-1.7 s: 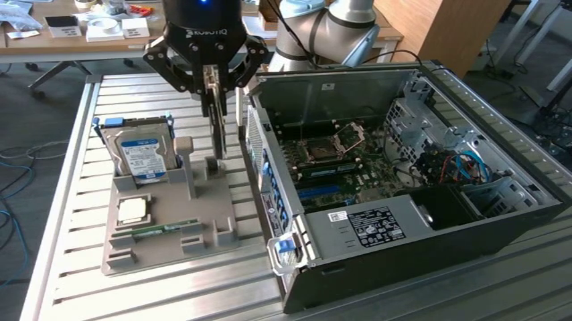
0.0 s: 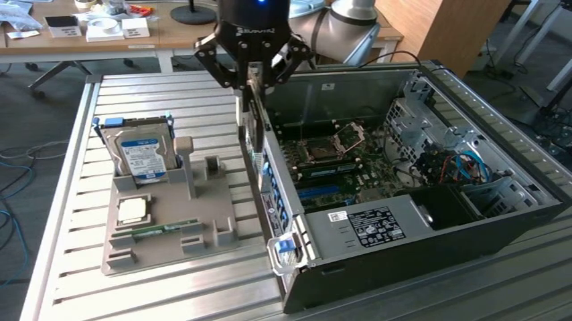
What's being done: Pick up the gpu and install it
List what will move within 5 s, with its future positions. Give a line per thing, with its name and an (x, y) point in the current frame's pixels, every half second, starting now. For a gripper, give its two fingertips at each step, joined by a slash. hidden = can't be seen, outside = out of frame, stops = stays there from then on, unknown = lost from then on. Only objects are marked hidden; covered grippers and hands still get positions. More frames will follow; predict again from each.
graphics card with black fan: (256, 110) (272, 108) (288, 106) (302, 105) (316, 104) (330, 103) (341, 101) (352, 99) (363, 98) (372, 97) (380, 95)
gripper: (259, 108)/(247, 109) (274, 105)/(262, 106) (289, 103)/(278, 104) (304, 101)/(293, 102) (318, 99)/(307, 100) (332, 98)/(322, 98) (344, 96)/(334, 97) (355, 94)/(345, 95) (366, 93)/(356, 94) (375, 92)/(366, 93) (384, 91)/(375, 92)

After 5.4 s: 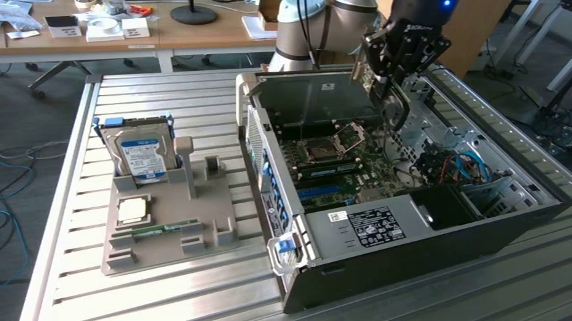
graphics card with black fan: (387, 95) (396, 93) (400, 93) stops
gripper: (391, 90)/(382, 91) (399, 89)/(390, 90) (405, 89)/(396, 90) stops

